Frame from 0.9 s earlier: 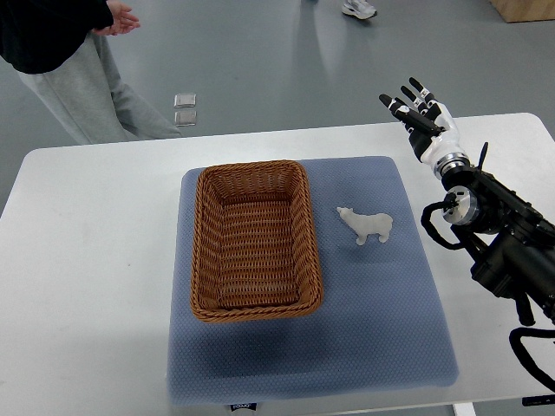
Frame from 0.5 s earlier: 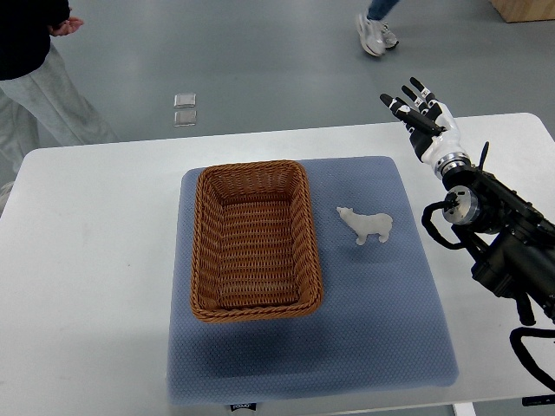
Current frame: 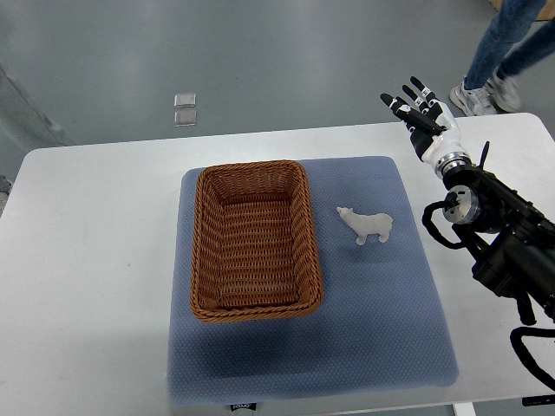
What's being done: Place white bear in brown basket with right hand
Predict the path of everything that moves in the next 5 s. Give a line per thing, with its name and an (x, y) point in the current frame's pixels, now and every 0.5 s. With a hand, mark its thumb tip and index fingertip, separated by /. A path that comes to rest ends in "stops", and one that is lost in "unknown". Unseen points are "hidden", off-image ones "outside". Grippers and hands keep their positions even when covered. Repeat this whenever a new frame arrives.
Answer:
black and white robot hand: (394, 107)/(413, 79) (396, 106)/(415, 79) (401, 100)/(420, 72) (407, 91)/(426, 61) (392, 106)/(402, 68) (368, 134)/(362, 83) (347, 166)/(324, 104) (370, 217)/(329, 168) (381, 240)/(341, 193) (383, 243)/(341, 201) (376, 240)/(342, 206)

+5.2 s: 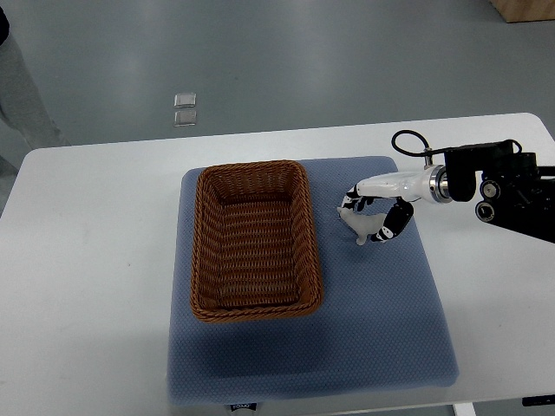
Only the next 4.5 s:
white toy bear: (367, 224) (355, 206) (335, 172) (267, 168) (248, 209) (249, 227) (247, 234) stops
black and white robot hand: (373, 238)/(343, 207) (360, 217)/(335, 189) (341, 183)/(319, 154) (277, 179)/(251, 150) (259, 220)/(232, 194) (261, 237)/(234, 213) (262, 239)/(230, 213) (276, 208)/(232, 167) (314, 129)/(291, 72) (416, 83)/(411, 49)

